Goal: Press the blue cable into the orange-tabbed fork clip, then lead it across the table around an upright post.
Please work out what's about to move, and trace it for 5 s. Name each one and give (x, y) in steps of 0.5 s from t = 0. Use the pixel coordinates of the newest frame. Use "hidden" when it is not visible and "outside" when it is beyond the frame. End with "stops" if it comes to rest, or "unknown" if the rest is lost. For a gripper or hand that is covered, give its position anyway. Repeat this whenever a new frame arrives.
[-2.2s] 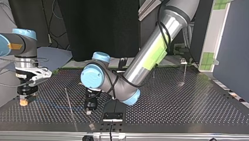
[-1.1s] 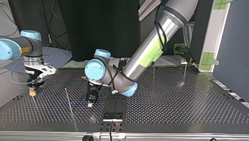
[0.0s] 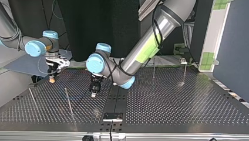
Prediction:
blue cable: (91, 92) (91, 92) (91, 93) (90, 95) (90, 96) (90, 96) (90, 97) (90, 98) stops
robot's left gripper: (94, 96) (95, 94) (94, 95) (94, 98) (94, 98) (95, 99) (96, 99) (98, 100) stops
robot's right gripper: (54, 79) (57, 76) (58, 72) (52, 66) (55, 63) (56, 62) (56, 60) (58, 56) (64, 50) (68, 46) (66, 48)

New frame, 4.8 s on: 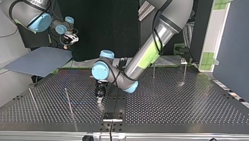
robot's left gripper: (99, 100) (98, 99) (93, 101) (90, 92) (82, 87) (75, 86) (71, 79) (67, 79) (64, 83) (57, 86) (64, 88)

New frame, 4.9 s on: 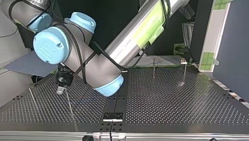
robot's left gripper: (61, 89) (69, 84) (69, 85) (77, 83) (81, 84) (83, 83) (86, 83) (85, 83) (85, 83) (85, 81) (88, 85)

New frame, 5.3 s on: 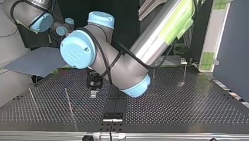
robot's left gripper: (94, 93) (101, 103) (99, 102) (101, 99) (103, 94) (106, 87) (109, 79) (112, 73) (115, 67) (119, 61) (122, 55)

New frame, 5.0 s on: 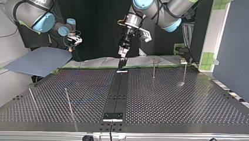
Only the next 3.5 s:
robot's left gripper: (122, 55) (127, 48) (134, 40) (139, 32) stops

